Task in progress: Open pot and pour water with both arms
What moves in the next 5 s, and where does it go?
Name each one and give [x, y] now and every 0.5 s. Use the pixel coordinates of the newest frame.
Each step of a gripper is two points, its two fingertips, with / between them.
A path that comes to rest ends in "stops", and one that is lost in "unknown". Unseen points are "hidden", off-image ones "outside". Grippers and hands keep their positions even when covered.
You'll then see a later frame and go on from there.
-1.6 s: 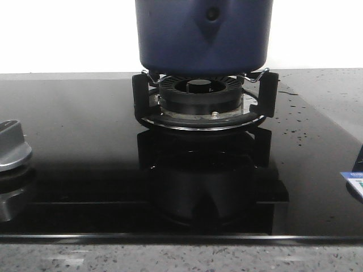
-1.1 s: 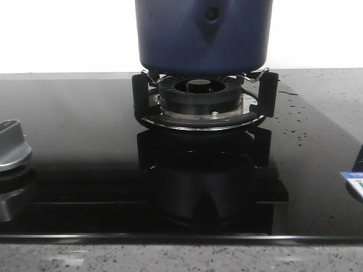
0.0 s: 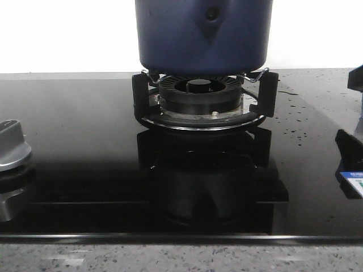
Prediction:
light blue cup: [362, 103] [362, 73] hidden hidden hidden hidden hidden hidden hidden hidden hidden
right gripper: [349, 80]/[362, 79] [352, 50]/[362, 50] outside outside outside outside outside outside outside outside outside

